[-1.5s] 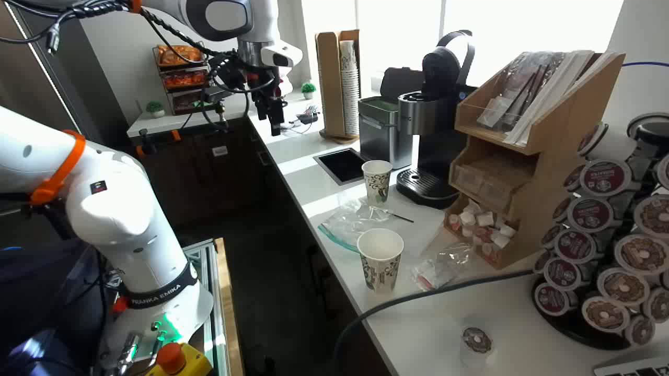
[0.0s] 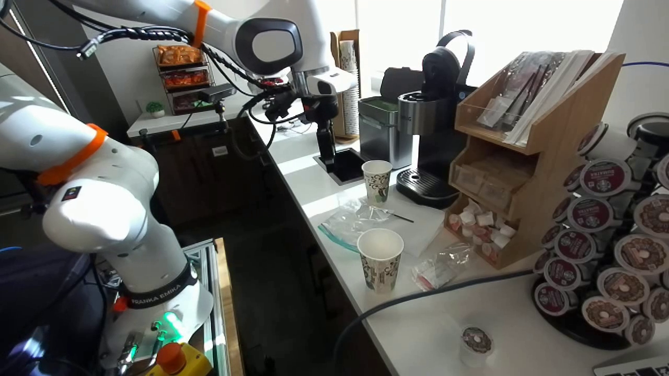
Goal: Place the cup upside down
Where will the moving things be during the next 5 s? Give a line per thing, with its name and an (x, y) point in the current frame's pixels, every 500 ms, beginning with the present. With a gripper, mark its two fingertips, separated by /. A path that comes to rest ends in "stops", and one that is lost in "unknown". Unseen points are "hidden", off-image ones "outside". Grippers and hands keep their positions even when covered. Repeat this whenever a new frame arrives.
gripper: (333, 172)/(333, 157) (349, 182)/(358, 164) (365, 186)/(376, 168) (368, 191)/(383, 173) (382, 200)/(399, 183) (386, 196)/(403, 179) (387, 197)/(404, 180) (385, 198)/(402, 181) (380, 198)/(396, 181) stops

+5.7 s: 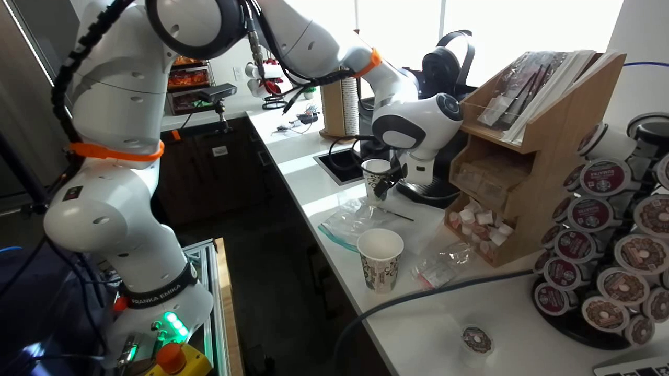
patterned paper cup: (376, 181) (376, 180) (375, 180) (374, 180) (373, 179) (374, 182) (376, 186) (377, 190) (377, 194) (367, 191) (374, 186)
gripper: (378, 196)/(395, 182) (377, 197)/(394, 183) (374, 197)/(390, 182) (371, 196)/(387, 182) (372, 194)/(383, 185) (372, 194)/(382, 184) (373, 194)/(381, 184) (381, 199)/(388, 190) stops

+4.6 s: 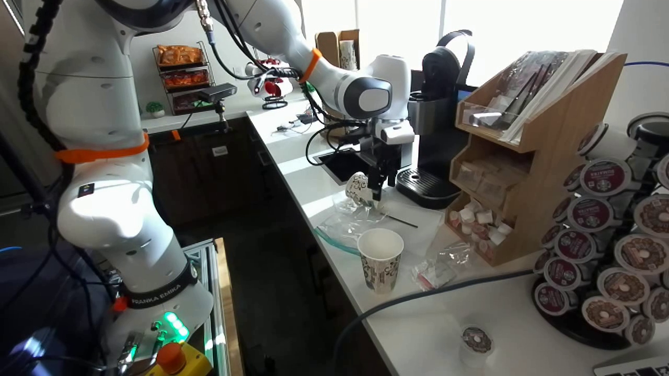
patterned paper cup: (365, 190) (377, 186) (384, 182) (385, 182) (386, 182) (385, 182) (382, 180) (382, 174) (382, 170) (382, 173) (383, 177)
gripper: (378, 201)/(391, 188) (381, 201)/(394, 187) (388, 201)/(402, 184) (390, 197)/(405, 179) (387, 199)/(403, 182) (388, 200)/(404, 183) (391, 198)/(402, 187) (391, 190)/(401, 178) (394, 183)/(402, 170) stops

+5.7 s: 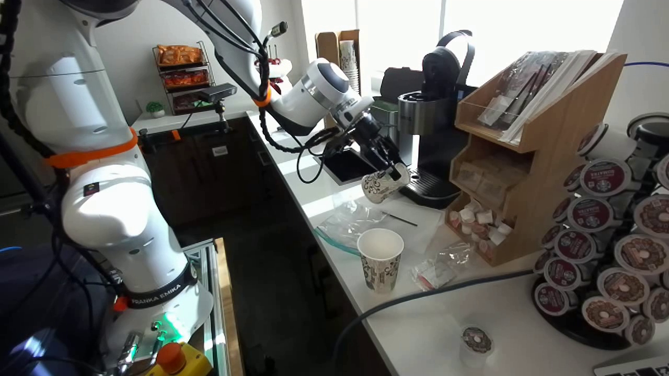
patterned paper cup: (385, 183) (385, 184) (386, 186) (385, 187) (385, 188) (385, 189) (384, 191) (384, 193) (383, 193) (376, 195) (376, 195)

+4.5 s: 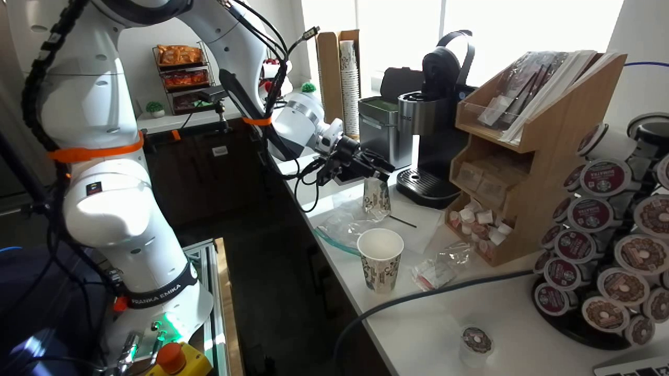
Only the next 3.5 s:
gripper: (389, 177)/(394, 169) (389, 173)/(394, 164) (389, 169)/(395, 159) (387, 169)/(395, 156) (384, 168)/(392, 154) (373, 167)/(381, 152) (366, 167)/(371, 151) (367, 166)/(368, 150)

